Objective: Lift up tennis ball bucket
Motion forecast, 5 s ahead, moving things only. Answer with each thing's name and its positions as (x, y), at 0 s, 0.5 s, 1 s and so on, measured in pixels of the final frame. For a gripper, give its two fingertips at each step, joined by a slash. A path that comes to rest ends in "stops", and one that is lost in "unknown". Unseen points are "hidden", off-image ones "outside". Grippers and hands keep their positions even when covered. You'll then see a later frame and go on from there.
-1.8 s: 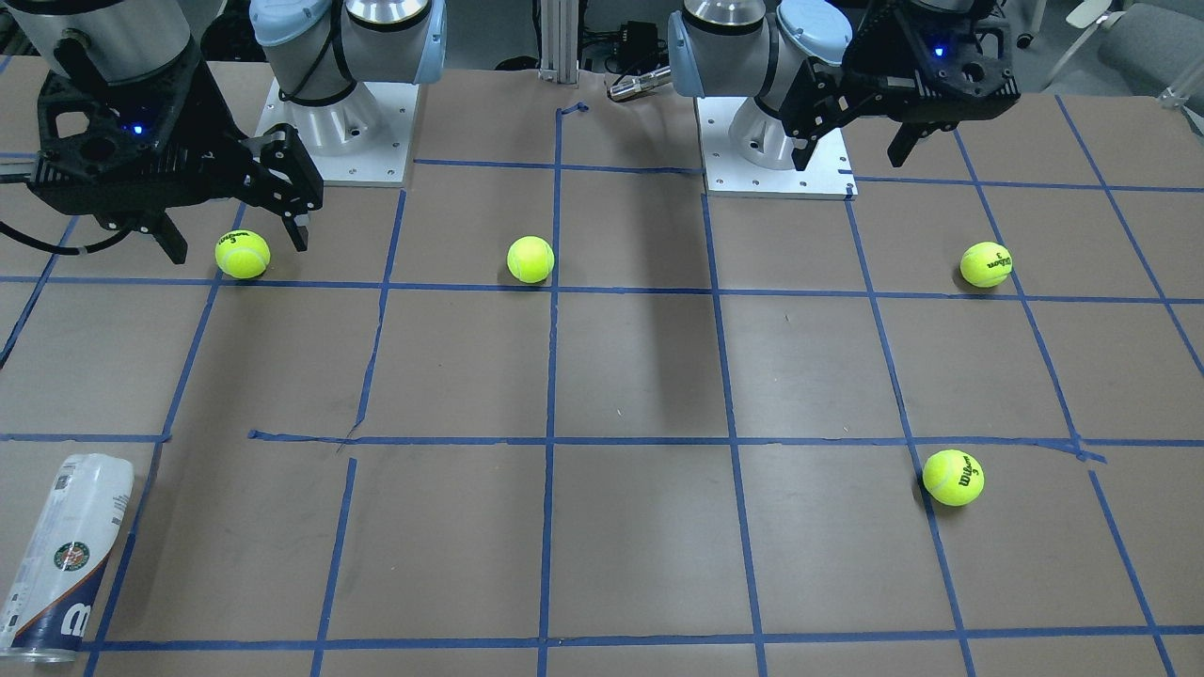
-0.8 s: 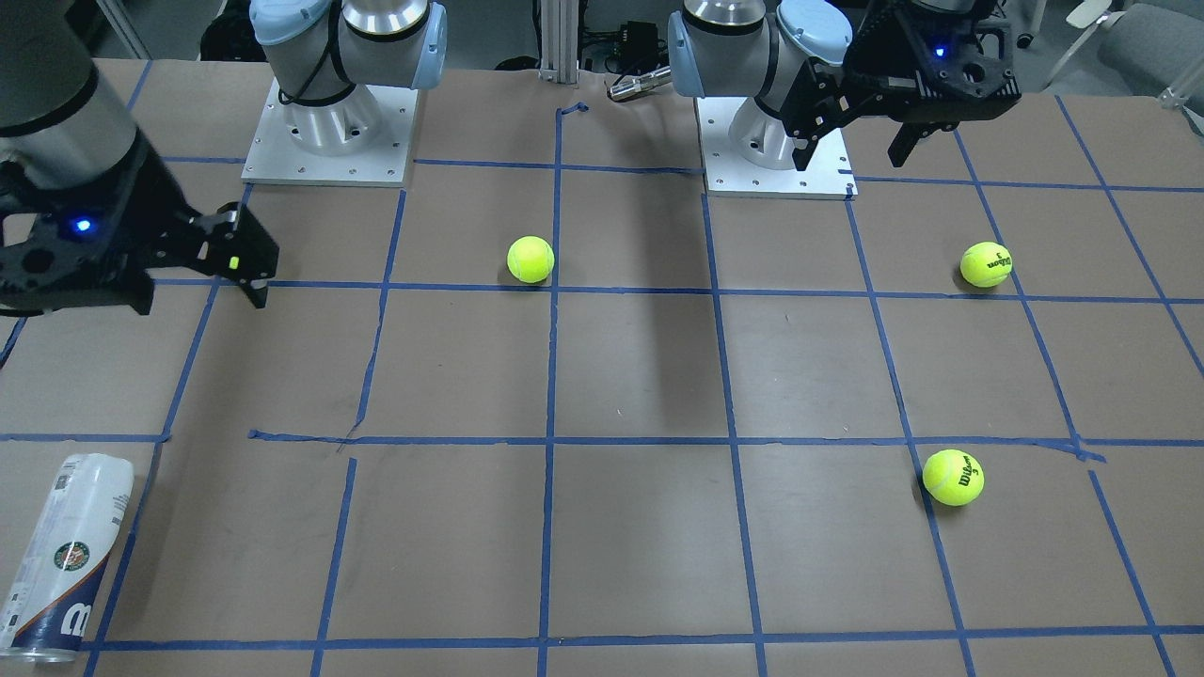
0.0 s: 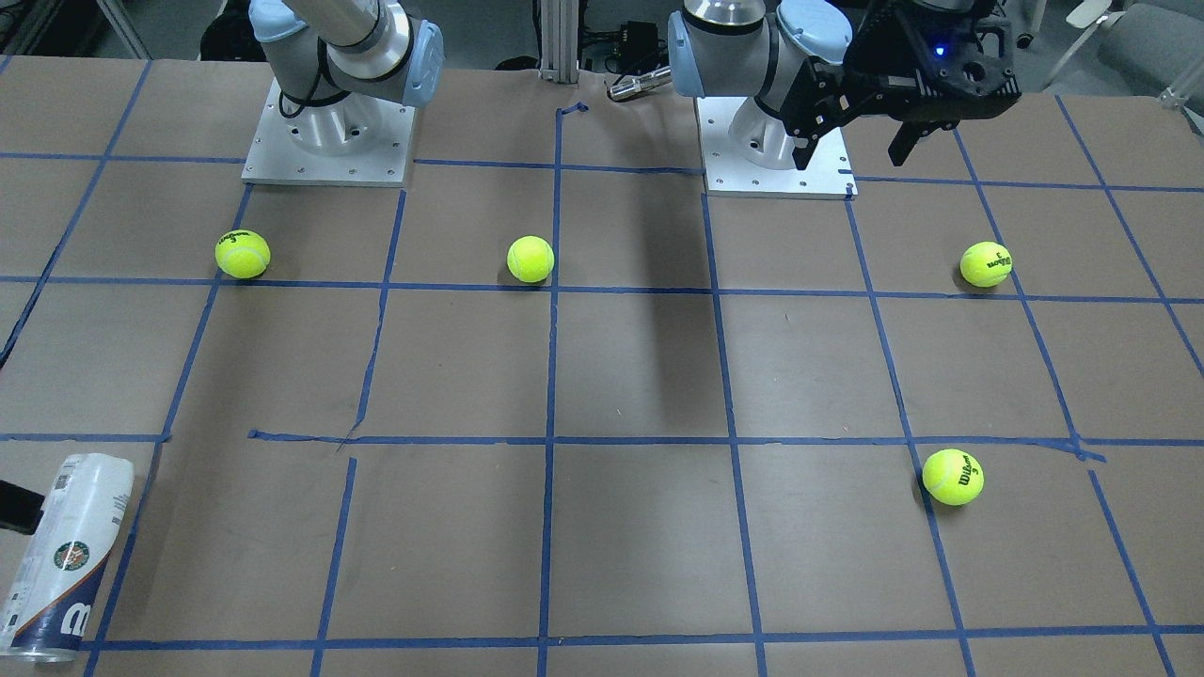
clear tennis ball can with white and blue label: (68, 557) (68, 557) (68, 557) (68, 557) (69, 558) (69, 558) (74, 559) (80, 559) (239, 524) hidden hidden
robot's left gripper: (889, 162)/(801, 167) (888, 162)/(800, 167) (889, 162)/(801, 167) (890, 162)/(802, 167) (890, 162)/(803, 168) (891, 163)/(804, 168) (891, 162)/(804, 168) (889, 162)/(802, 167) (890, 163)/(802, 168) (896, 162)/(809, 168) (929, 159)/(839, 165)
robot's right gripper: (36, 521)/outside (43, 585)/outside (62, 606)/outside (72, 612)/outside (95, 620)/(17, 623) (99, 627)/(20, 631) (95, 631)/(26, 634) (95, 635)/(29, 641) (272, 594)/(201, 617) (498, 531)/(437, 561) (582, 494)/(528, 521)

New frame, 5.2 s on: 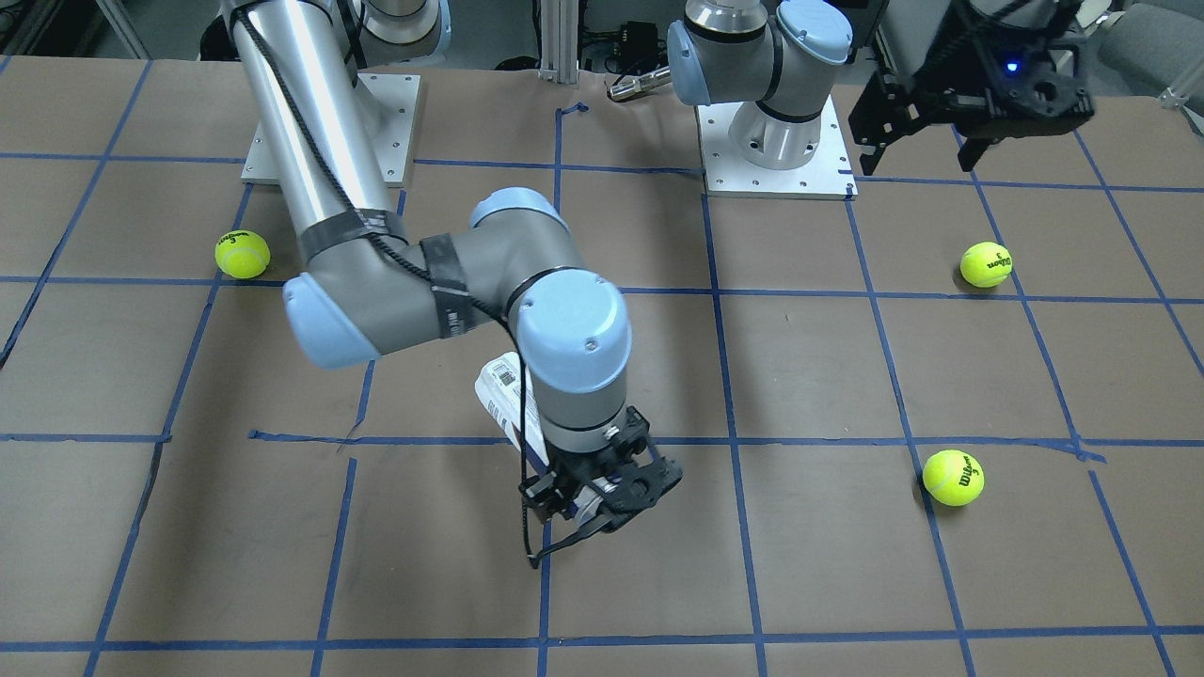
clear tennis ball can with white and blue label: (547, 440) (556, 443) (565, 446) (574, 449) stops
robot's left gripper: (958, 165)/(868, 170) (999, 180)/(914, 188) (1005, 182)/(920, 191) (1008, 188)/(923, 198) (1013, 190)/(928, 200) (1008, 193)/(923, 202) (966, 215)/(887, 214) (886, 301)/(819, 288) (809, 376)/(755, 352) (747, 419)/(694, 391) (700, 440)/(652, 413)
robot's right gripper: (611, 475)/(565, 509) (645, 444)/(623, 489) (669, 432)/(674, 478) (641, 424)/(647, 470) (634, 406)/(639, 467) (641, 396)/(646, 458) (617, 355)/(609, 422) (525, 299)/(484, 368) (430, 250)/(350, 307) (389, 232)/(286, 265) (309, 199)/(198, 216)

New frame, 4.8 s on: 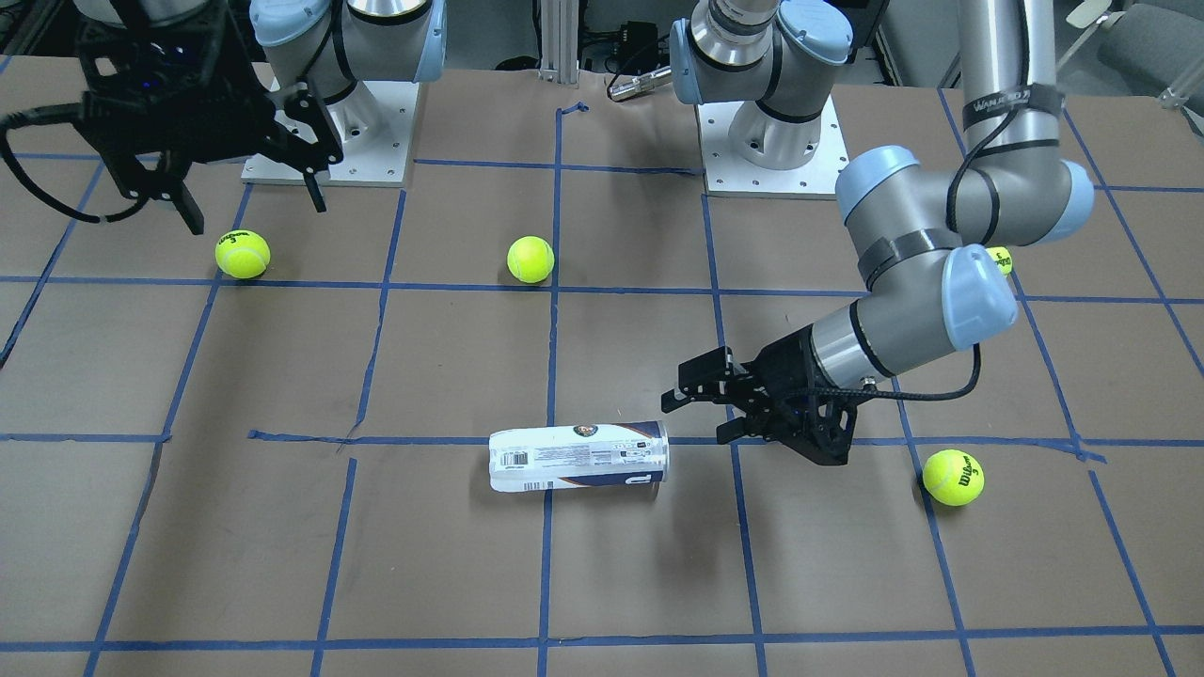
clear tennis ball can with white and blue label: (578, 457) (575, 458) (573, 458) (581, 465) (622, 489) (679, 499) (702, 499) (692, 489) (682, 478) stops
robot's left gripper: (714, 434)/(663, 406) (680, 448)/(634, 423) (655, 447)/(611, 425) (637, 451)/(622, 448) (643, 471)/(640, 472) (692, 470)/(688, 470) (708, 465)/(703, 464) (681, 455)/(676, 453) (669, 452)/(663, 450) (680, 456)/(642, 443) (713, 425)/(630, 398)
robot's right gripper: (320, 208)/(210, 228) (307, 196)/(197, 209) (308, 195)/(199, 202) stops

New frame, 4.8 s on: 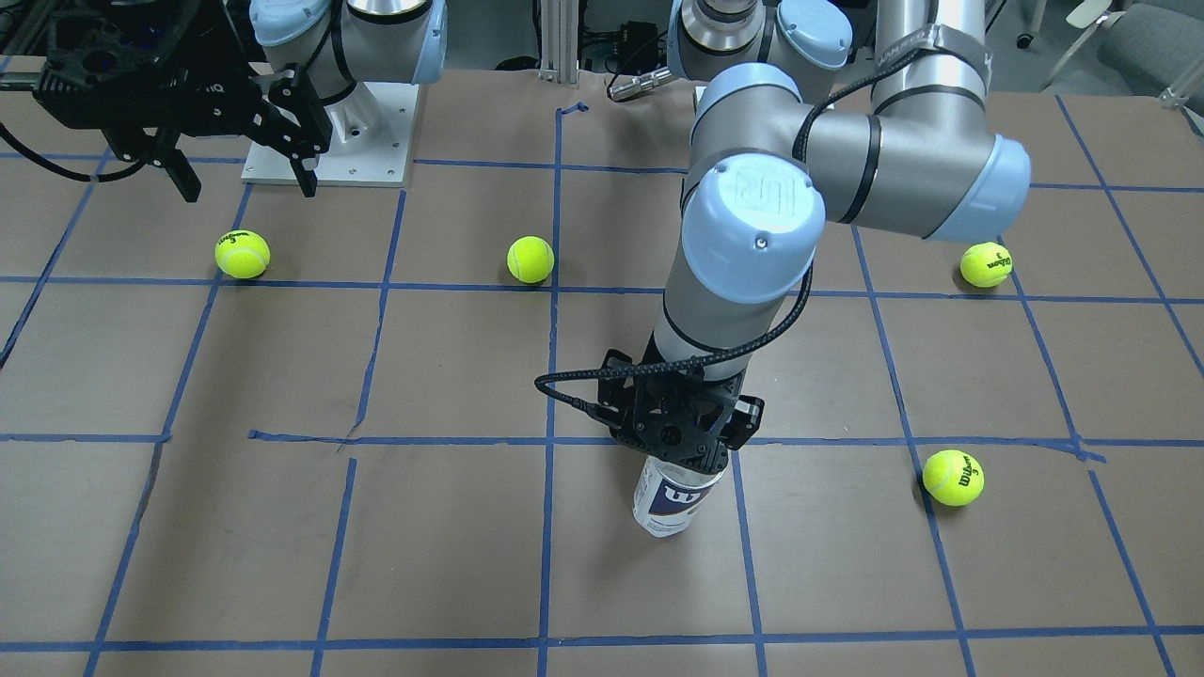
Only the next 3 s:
robot's left gripper: (694, 445)/(633, 424) (751, 370)/(656, 343) (884, 290)/(781, 274) (907, 254)/(812, 247) (900, 239)/(805, 234) stops

